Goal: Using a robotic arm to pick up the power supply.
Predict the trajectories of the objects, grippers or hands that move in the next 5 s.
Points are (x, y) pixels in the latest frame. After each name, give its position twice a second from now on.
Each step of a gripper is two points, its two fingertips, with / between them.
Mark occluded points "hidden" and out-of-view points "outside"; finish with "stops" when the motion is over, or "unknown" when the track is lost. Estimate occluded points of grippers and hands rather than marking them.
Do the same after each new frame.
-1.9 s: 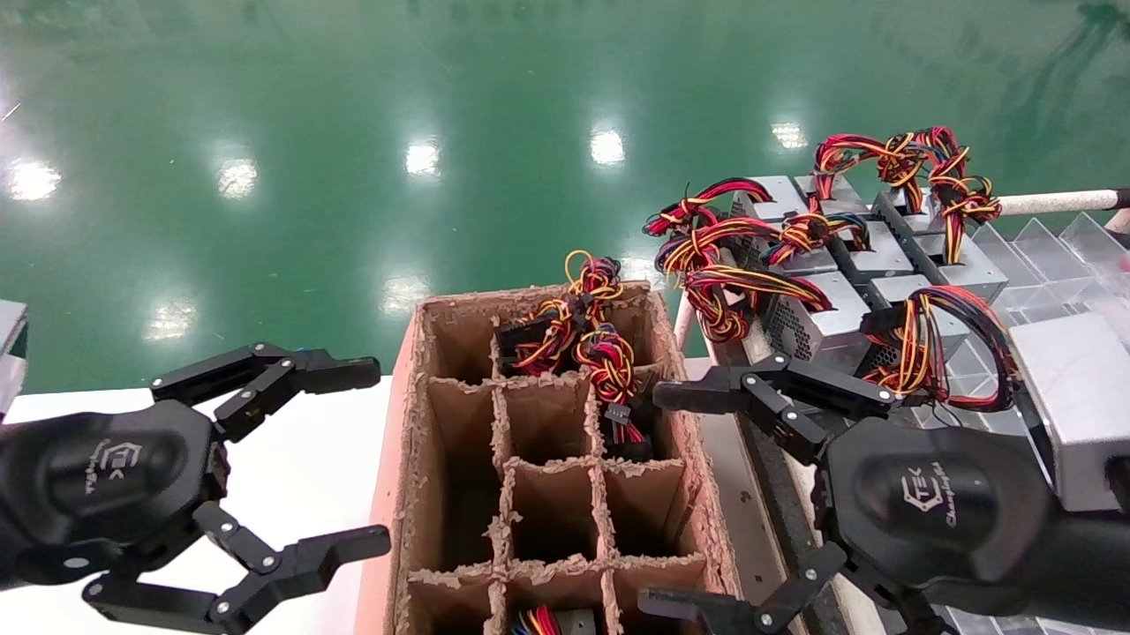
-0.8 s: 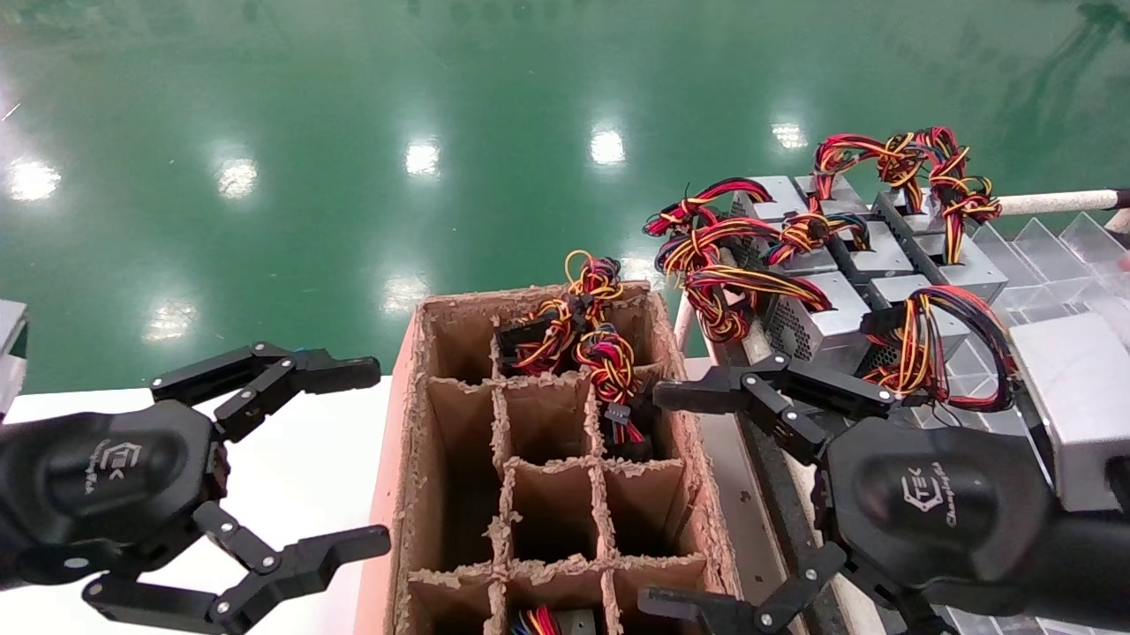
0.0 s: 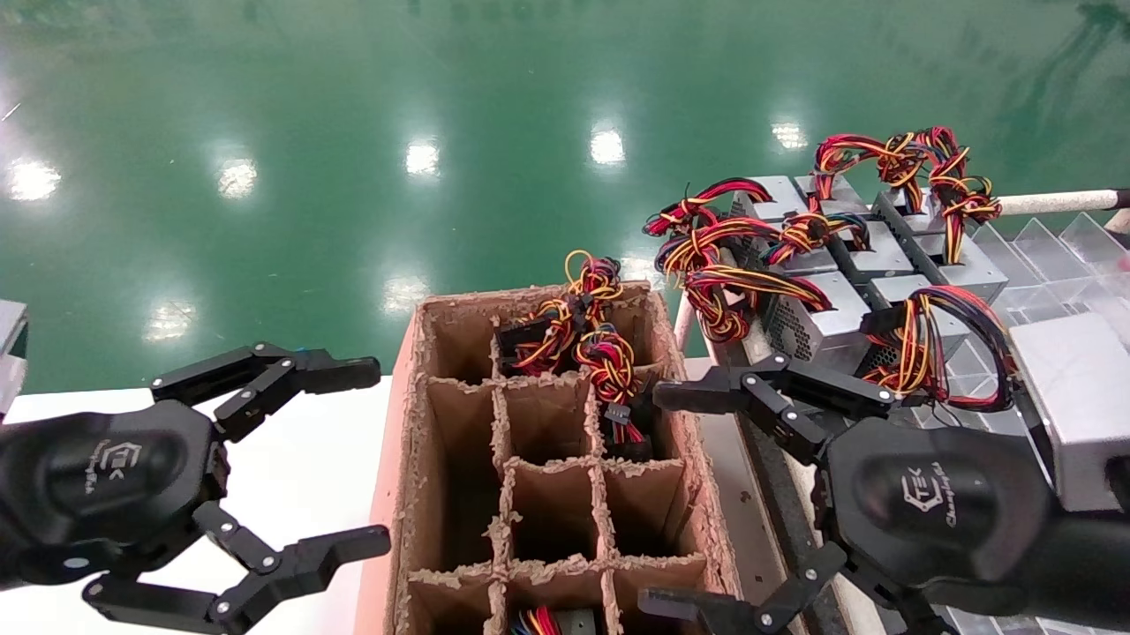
silver power supply with colored cables: (623, 420) (623, 420) (623, 420) (623, 420) (623, 420) (623, 420) (623, 422) (623, 407) (717, 358) (810, 309) (920, 358)
robot's left gripper: (331, 510)/(325, 365) (331, 509)/(326, 365) (340, 496)/(334, 372) (355, 464)/(351, 393) (360, 436)/(359, 415) stops
robot's right gripper: (650, 501)/(668, 361) (649, 453)/(673, 328) (613, 271)/(653, 188) (581, 298)/(617, 235) (598, 348)/(627, 289) (611, 362)/(630, 320) (616, 357)/(623, 339) (619, 314)/(622, 305) (700, 157)/(705, 144) (921, 66)/(929, 51) (1060, 153)/(1069, 141)

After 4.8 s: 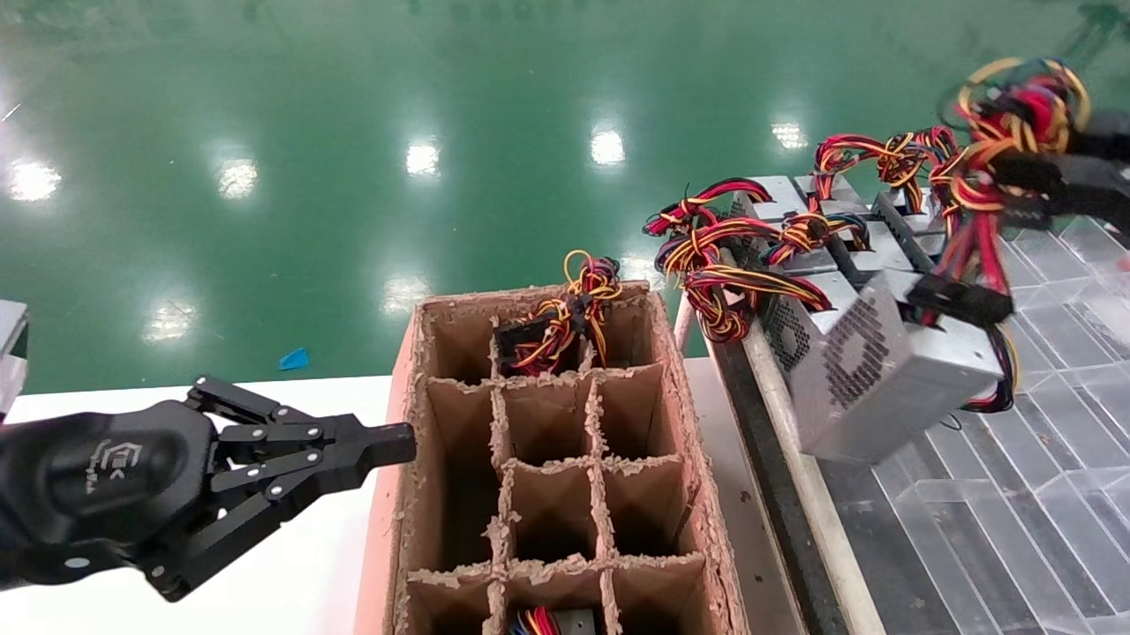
silver power supply with colored cables: (908, 339) (938, 386) (892, 383) (860, 388) (858, 386) (847, 392) (837, 400) stops
robot's left gripper: (360, 429)/(360, 422) (360, 429)/(360, 422) (360, 429)/(360, 422) (360, 429)/(360, 422) (360, 429)/(360, 422) (360, 429)/(360, 422) (360, 429)/(360, 422) (360, 431)/(360, 420) (358, 452)/(355, 402) (346, 486)/(340, 377) (333, 506)/(327, 366)
robot's right gripper: (1029, 110)/(1039, 97) (1042, 207)/(1050, 197) (949, 212)/(956, 203) (877, 237)/(882, 229) (867, 229)/(875, 214) (872, 193)/(898, 147) (835, 223)/(877, 141) (769, 291)/(808, 195) (713, 362)/(744, 257) (668, 447)/(691, 323) (647, 513)/(664, 369)

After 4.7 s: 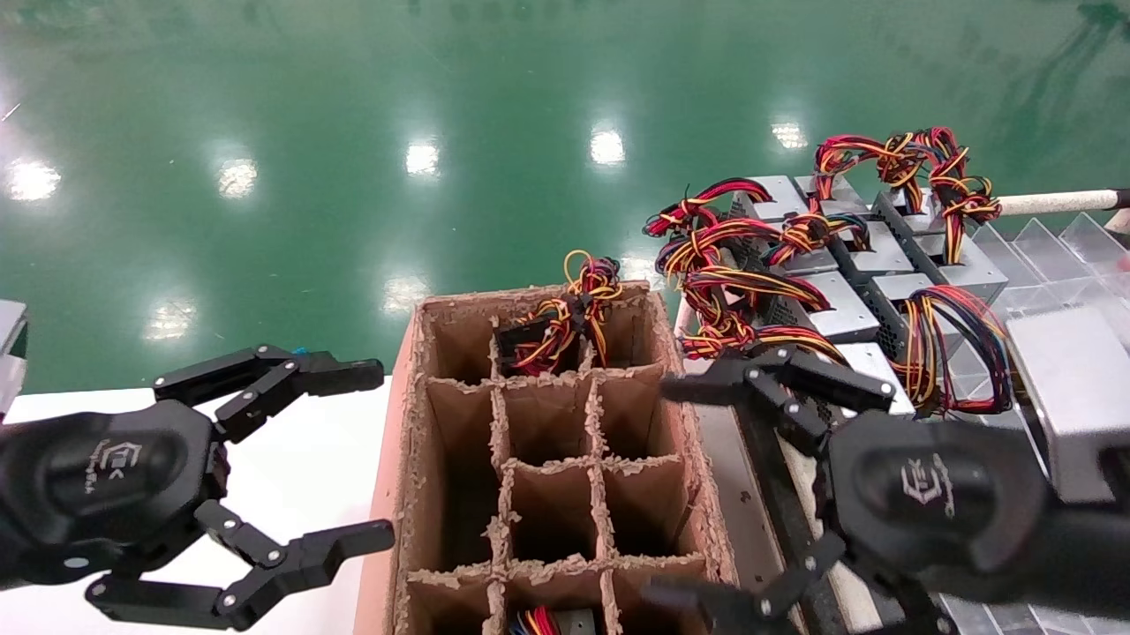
robot's right gripper: (655, 484)/(675, 349) (647, 513)/(664, 368) (649, 504)/(667, 363) stops

